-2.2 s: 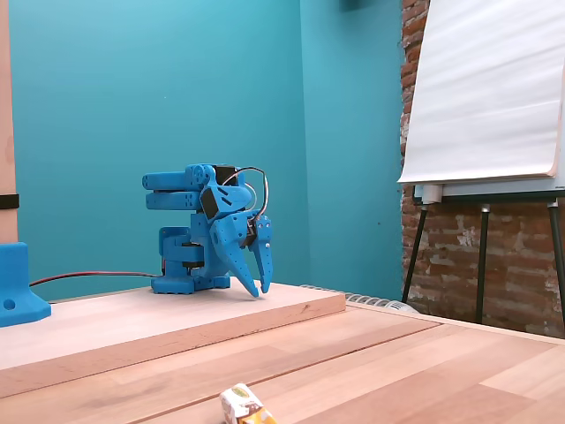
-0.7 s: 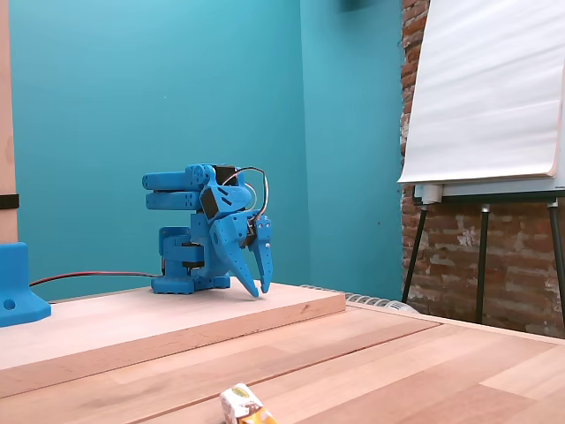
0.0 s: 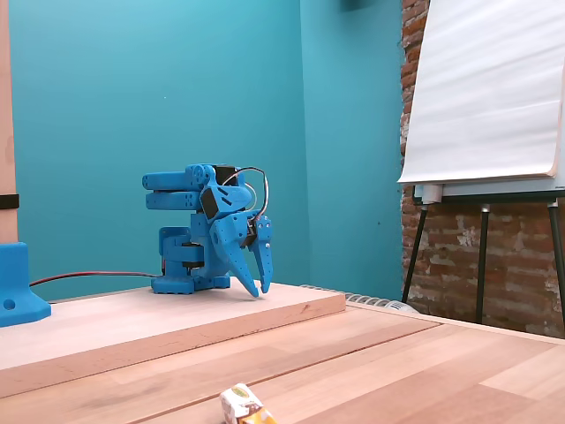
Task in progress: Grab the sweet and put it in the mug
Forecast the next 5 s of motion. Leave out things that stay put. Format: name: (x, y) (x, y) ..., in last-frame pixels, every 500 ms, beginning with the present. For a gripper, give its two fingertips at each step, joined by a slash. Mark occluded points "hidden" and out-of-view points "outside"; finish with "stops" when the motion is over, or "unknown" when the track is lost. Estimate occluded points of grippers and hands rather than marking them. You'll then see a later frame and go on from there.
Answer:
blue robot gripper: (257, 296)/(265, 292) (253, 296)/(261, 292) (251, 282)/(258, 279) (228, 278)/(235, 275) (203, 287)/(212, 284) (214, 299)/(229, 295) (244, 312)/(259, 307) (224, 331)/(243, 327) (206, 335)/(235, 330) (173, 369)/(226, 364) (224, 352)/(277, 343)

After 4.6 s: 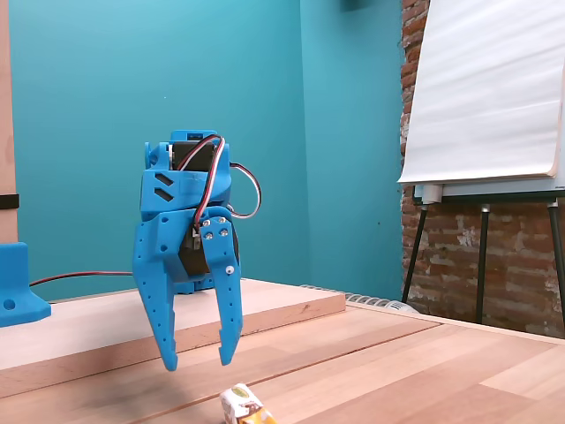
white and orange wrapped sweet: (248, 412) (248, 412) (248, 412) (248, 412) (248, 412) (248, 412) (248, 412) (248, 412) (242, 412) (229, 335) (214, 208)
blue robot gripper: (172, 369)/(224, 364) (237, 347)/(290, 338) (215, 362)/(271, 355) (193, 398)/(249, 393) (195, 399)/(251, 393) (208, 390)/(264, 384) (218, 397)/(275, 390) (218, 422)/(273, 417) (218, 422)/(261, 417) (211, 349)/(245, 344) (202, 226)/(231, 221)

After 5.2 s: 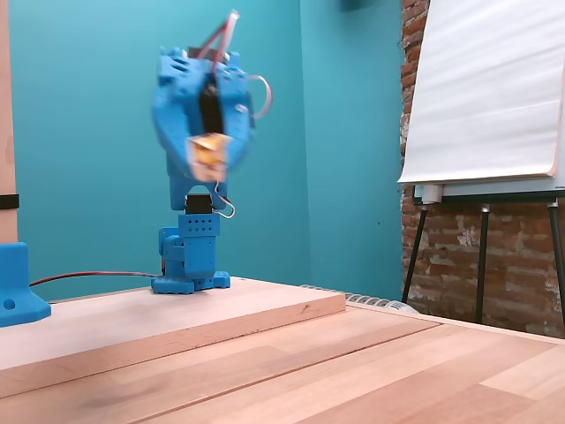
white and orange wrapped sweet: (208, 157) (1, 149) hidden hidden hidden hidden hidden hidden hidden hidden hidden
blue robot gripper: (198, 177)/(225, 171) outside outside outside outside (15, 215)/(29, 212) (161, 166)/(175, 162) (253, 164)/(265, 159) (262, 232)/(272, 228) (272, 300)/(280, 297) (272, 300)/(281, 297)

